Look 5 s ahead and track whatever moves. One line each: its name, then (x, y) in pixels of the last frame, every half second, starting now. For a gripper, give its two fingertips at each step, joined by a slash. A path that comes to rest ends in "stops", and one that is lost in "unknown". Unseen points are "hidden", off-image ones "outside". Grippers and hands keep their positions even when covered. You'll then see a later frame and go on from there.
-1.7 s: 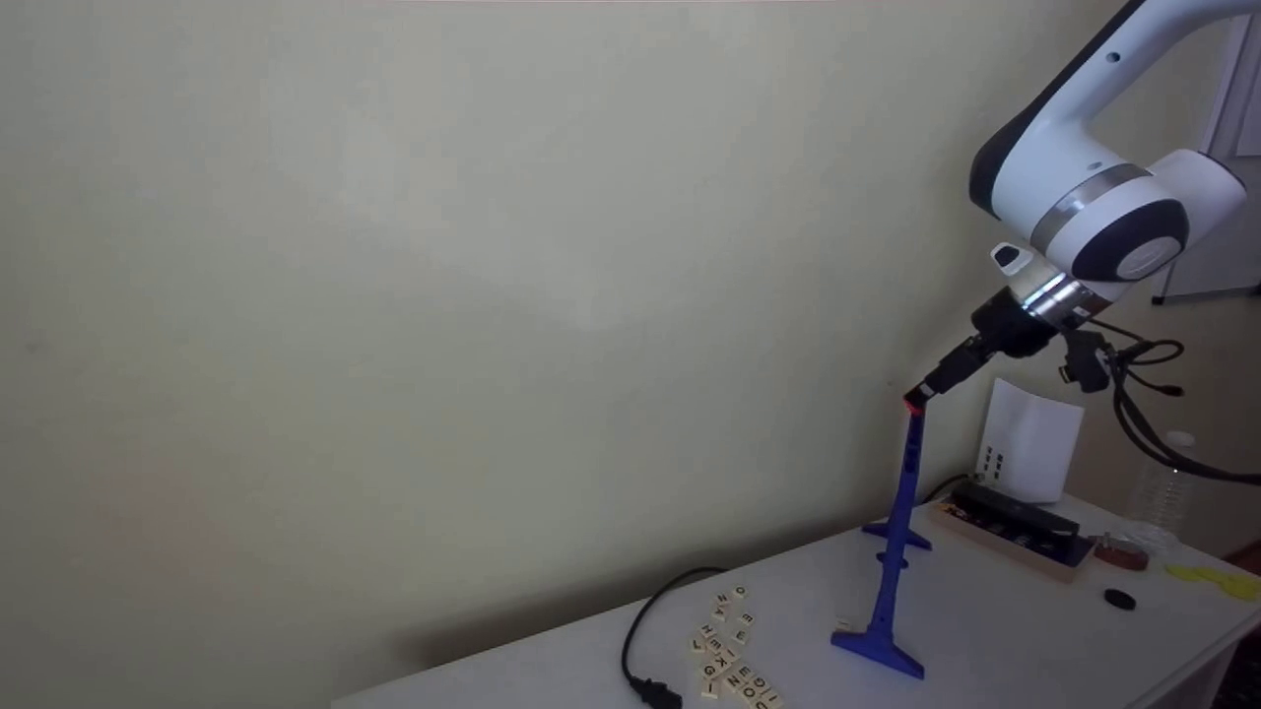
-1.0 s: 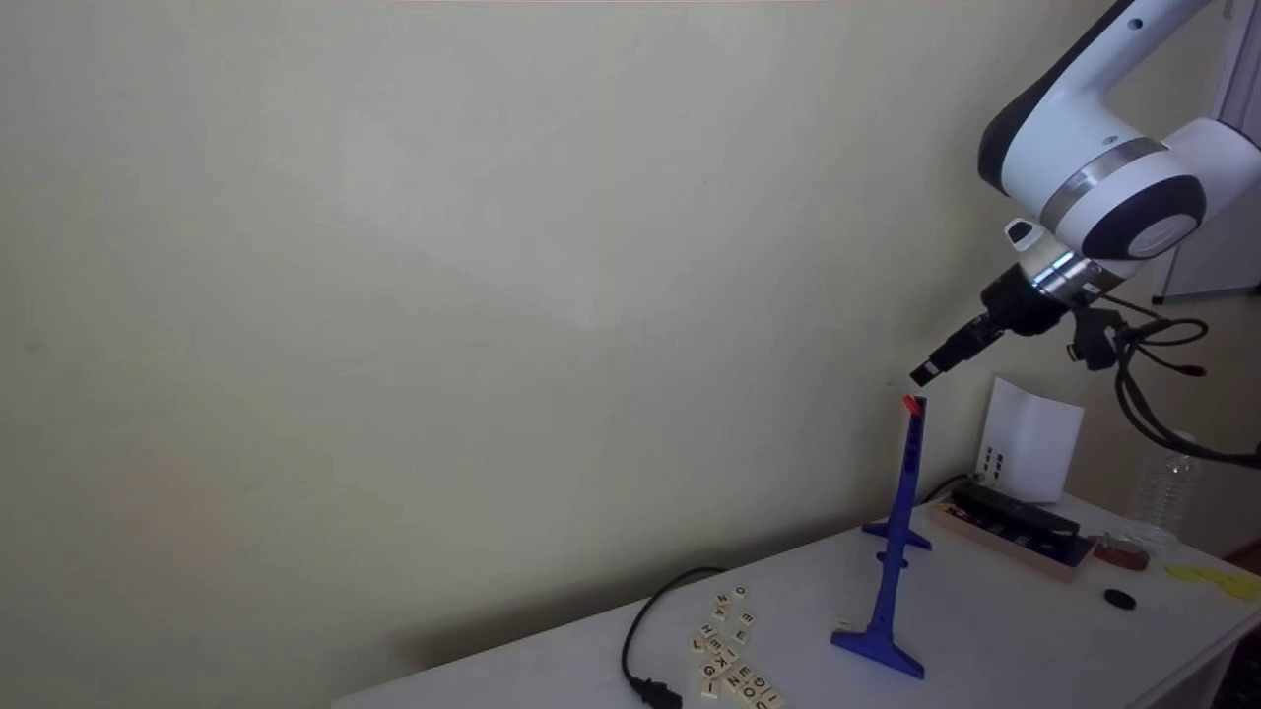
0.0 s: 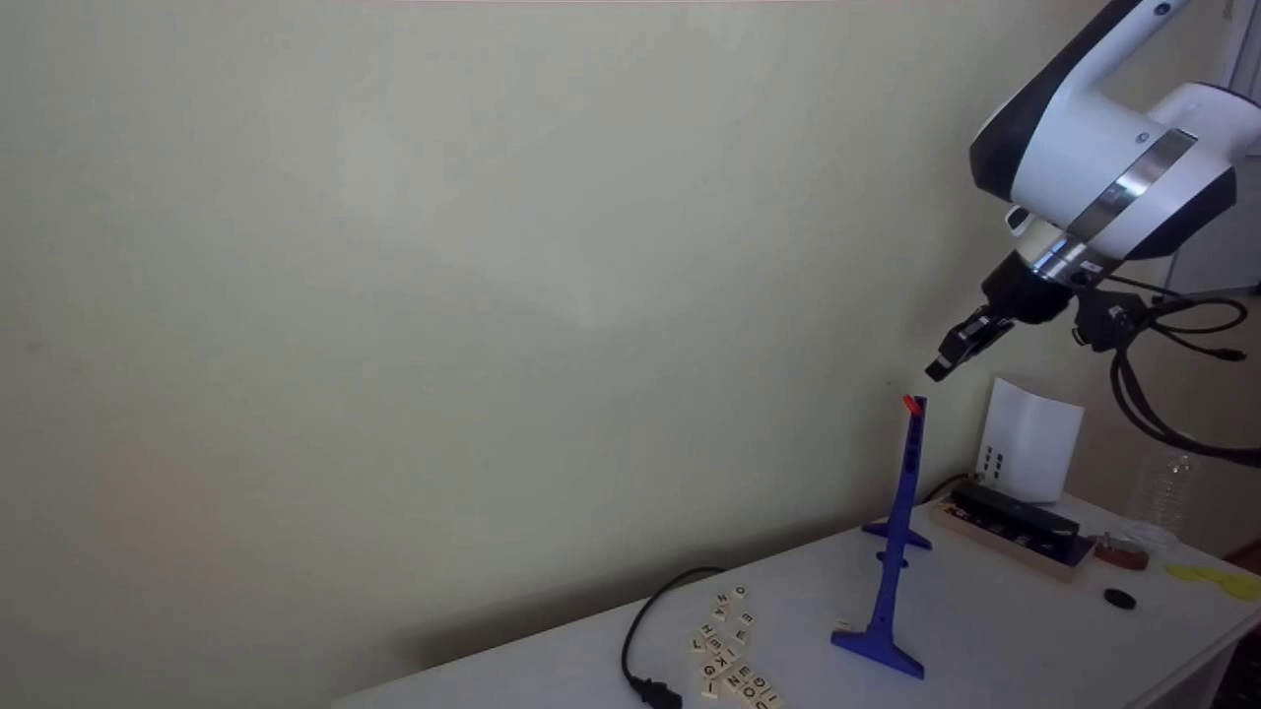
gripper: (933, 375)/(932, 375) (922, 369)/(922, 370) (907, 364)/(907, 364) (900, 383)/(900, 384) (895, 391)/(894, 391) stops

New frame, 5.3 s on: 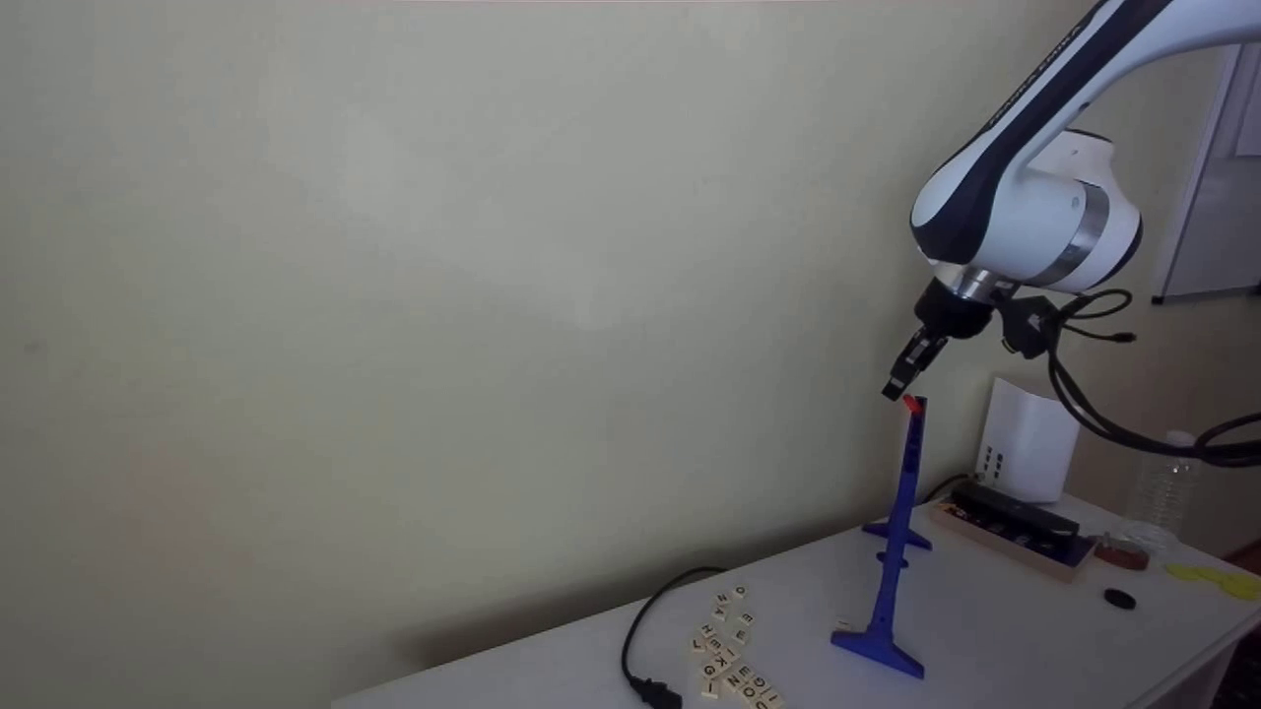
gripper: (889, 394)/(889, 395) (893, 396)/(893, 396) (894, 395)/(894, 396) (895, 395)/(895, 395) (898, 394)/(898, 394) (897, 393)/(897, 393) (899, 392)/(899, 392) (902, 395)/(902, 395) (903, 386)/(902, 386) (928, 373)/(921, 380) (978, 367)/(958, 383)

